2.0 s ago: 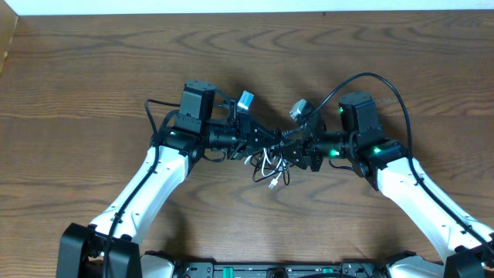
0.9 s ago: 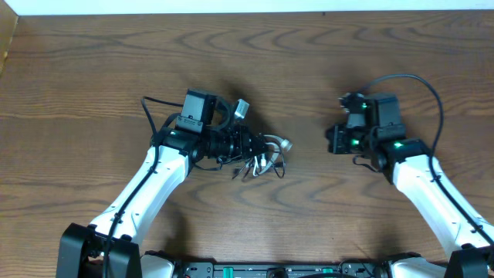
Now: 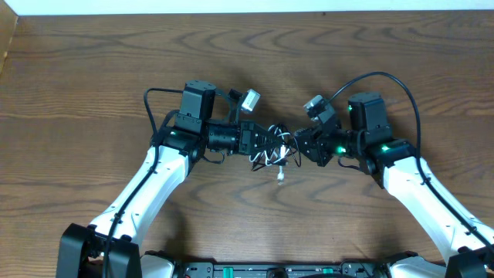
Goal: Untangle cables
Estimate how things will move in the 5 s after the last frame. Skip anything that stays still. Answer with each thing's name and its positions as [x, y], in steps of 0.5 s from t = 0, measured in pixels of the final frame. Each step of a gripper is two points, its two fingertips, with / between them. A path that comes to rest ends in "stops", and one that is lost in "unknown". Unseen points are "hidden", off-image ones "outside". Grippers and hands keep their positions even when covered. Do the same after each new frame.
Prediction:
white cable: [275, 153] [276, 151] [274, 152] [276, 153] [266, 151] [271, 153] [277, 154] [282, 156] [283, 157] [285, 159] [290, 164]
black cable with large plug: [274, 150] [275, 149] [273, 148] [274, 148] [262, 147] [267, 152] [273, 158] [277, 162] [278, 162] [280, 163] [285, 168]
black cable with slim plug: [283, 148] [282, 147] [283, 145] [282, 146] [269, 142] [274, 149] [280, 156] [284, 161] [284, 161] [286, 162] [290, 167]
robot's left gripper: [278, 144]/[279, 144] [279, 145]/[279, 145] [280, 148]/[281, 148] [279, 144]/[279, 145] [273, 140]/[274, 140] [273, 140]/[274, 141] [249, 144]/[265, 145] [244, 142]/[261, 143] [256, 137]/[273, 140] [268, 135]/[284, 139] [277, 150]/[289, 153]
robot's right gripper: [289, 141]/[294, 137] [283, 144]/[289, 136] [283, 141]/[284, 140] [311, 136]/[312, 136] [281, 154]/[284, 150] [292, 147]/[300, 143] [296, 145]/[304, 142] [300, 150]/[309, 147] [307, 150]/[317, 149] [324, 155]/[336, 156] [326, 154]/[338, 156]

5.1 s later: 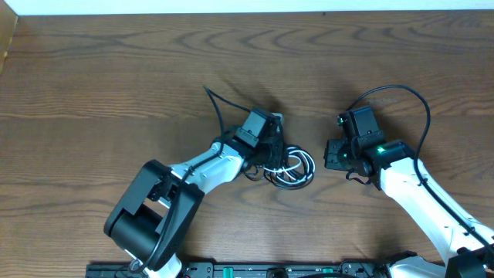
white cable: [291, 165] [293, 169] [296, 174] [297, 178] [297, 183] [289, 178] [284, 177] [285, 179] [288, 180] [289, 176] [285, 167]
black cable with large plug: [286, 169] [288, 173] [291, 177] [292, 181] [291, 186] [282, 184] [280, 183] [282, 185] [284, 188] [283, 185] [286, 176]
black cable with slim plug: [291, 168] [293, 171] [296, 175] [297, 179] [296, 184] [288, 181] [286, 180] [289, 181] [292, 181] [292, 178] [293, 166]
robot's left gripper: [281, 153]/[291, 155] [280, 153]/[294, 157] [286, 158]/[298, 161] [290, 163]/[296, 165] [295, 166]/[296, 167] [292, 161]/[293, 161] [293, 162]/[294, 163] [293, 161]/[294, 161] [298, 165]/[299, 165] [286, 159]/[287, 160] [270, 155]/[271, 156]
robot's right gripper: [326, 154]/[338, 156] [326, 154]/[338, 156] [326, 154]/[338, 156] [326, 154]/[338, 156] [324, 154]/[338, 155] [307, 163]/[320, 157] [301, 168]/[312, 160] [306, 169]/[317, 160] [308, 166]/[314, 161] [322, 163]/[322, 163] [356, 159]/[356, 159]

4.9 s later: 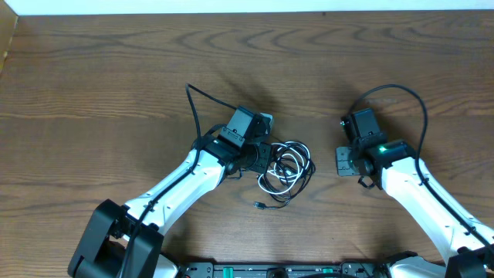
white cable: [285, 167] [286, 168] [286, 169] [286, 167] [287, 164] [289, 166] [291, 169] [293, 173] stops
black cable with slim plug: [293, 166] [293, 168] [295, 170] [294, 169] [293, 168] [293, 169] [295, 172] stops
robot's left gripper: [270, 155]/[271, 156] [289, 154]/[290, 155] [295, 153]/[296, 154] [275, 147]/[287, 155] [276, 143]/[292, 152] [277, 142]/[293, 150] [285, 152]/[293, 156] [295, 158]/[296, 159] [296, 160]/[297, 161] [300, 164]/[300, 164] [300, 164]/[301, 165]
robot's right gripper: [352, 160]/[352, 160] [315, 153]/[328, 150] [309, 156]/[321, 151] [310, 156]/[324, 150] [310, 156]/[324, 150] [311, 157]/[324, 150] [311, 157]/[324, 150] [311, 158]/[324, 152] [311, 161]/[324, 154] [311, 161]/[321, 156] [317, 167]/[317, 167]

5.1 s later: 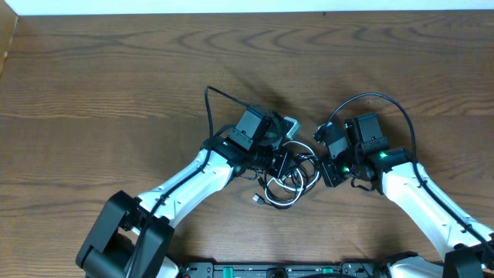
white cable: [293, 177] [302, 164] [304, 162] [303, 164] [302, 167] [303, 168] [303, 168] [306, 168] [309, 169] [306, 165] [295, 155]
black cable with large plug: [286, 182] [294, 172] [297, 170] [296, 171] [296, 172] [296, 172] [296, 171] [297, 172] [299, 173] [298, 170] [291, 162]
black cable with slim plug: [296, 175] [305, 165] [310, 161] [309, 162] [306, 163] [306, 163] [308, 162] [309, 163] [310, 164] [307, 162] [297, 155]
robot's left gripper: [300, 164]/[301, 165] [289, 157]/[290, 157] [283, 155]/[283, 156] [282, 157]/[283, 157] [286, 160]/[287, 160] [276, 152]/[295, 161] [278, 141]/[299, 151] [283, 144]/[303, 154] [302, 155]/[306, 157] [301, 143]/[302, 144] [290, 139]/[291, 139]
robot's right gripper: [316, 166]/[316, 166] [336, 162]/[336, 162] [350, 160]/[351, 160] [337, 150]/[346, 152] [313, 147]/[327, 143] [317, 150]/[330, 146] [336, 155]/[353, 156] [337, 155]/[355, 157] [338, 156]/[355, 157] [337, 156]/[356, 158] [318, 154]/[336, 152]

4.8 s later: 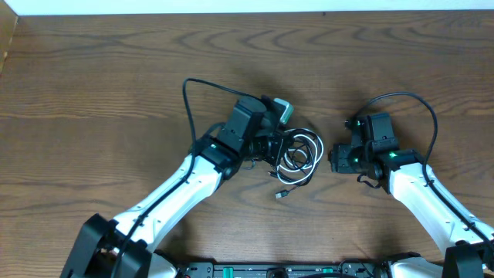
white cable: [299, 156] [286, 154] [311, 165] [320, 162] [304, 147] [293, 143] [286, 143] [285, 149] [317, 178] [311, 181] [316, 171]
black cable with large plug: [293, 163] [286, 161] [290, 152] [276, 139] [233, 122] [206, 114] [216, 121] [248, 135] [282, 156] [295, 160] [316, 160]
black cable with slim plug: [299, 156] [291, 153] [300, 145] [294, 133] [267, 125] [230, 127] [208, 131] [236, 140] [289, 151] [316, 147] [333, 145]
robot's left gripper: [294, 141]/[295, 141] [290, 141]/[291, 142] [293, 141]/[293, 142] [246, 114]/[247, 114] [187, 93]/[188, 93] [159, 91]/[160, 91] [210, 100]/[211, 101] [262, 121]/[263, 122] [296, 139]/[297, 141] [290, 139]/[295, 148] [254, 132]/[277, 143]
robot's right gripper: [329, 156]/[349, 157] [300, 148]/[315, 143] [321, 149]/[328, 149] [357, 159]/[358, 159] [371, 164]/[372, 164] [388, 164]/[396, 170] [333, 139]/[348, 140] [323, 144]/[337, 141] [310, 146]/[325, 139] [337, 149]/[337, 149] [371, 163]/[371, 163]

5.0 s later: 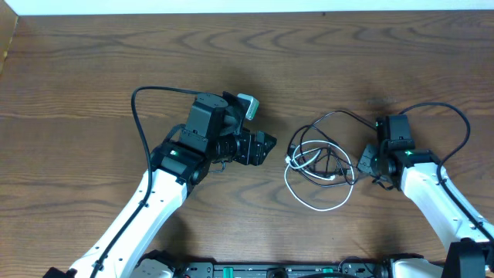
white cable: [316, 171] [312, 166] [312, 166] [312, 166] [311, 165] [306, 162] [306, 158] [305, 154] [305, 153] [300, 150] [292, 148]
black cable with large plug: [316, 160] [312, 156] [313, 157] [314, 158] [312, 156] [300, 145] [277, 141] [216, 126] [203, 123] [237, 133] [254, 152]
black cable with slim plug: [333, 145] [325, 144] [325, 144] [325, 144] [325, 144] [326, 143] [342, 153] [371, 154] [376, 143] [343, 129] [318, 119]
robot's left gripper: [254, 132]/[277, 143] [275, 138]/[296, 150] [292, 141]/[307, 150] [303, 153]/[315, 161] [306, 160]/[307, 160] [287, 135]/[288, 136] [251, 115]/[252, 116] [151, 101]/[152, 101] [147, 100]/[148, 100] [228, 112]/[228, 112] [263, 136]/[272, 139]
robot's right gripper: [371, 163]/[371, 163] [347, 157]/[347, 157] [346, 157]/[346, 157] [346, 157]/[346, 157] [346, 157]/[346, 157] [349, 159]/[349, 159] [379, 173]/[379, 173] [430, 186]/[430, 186] [426, 170]/[426, 170] [369, 139]/[369, 139] [333, 132]/[333, 132]

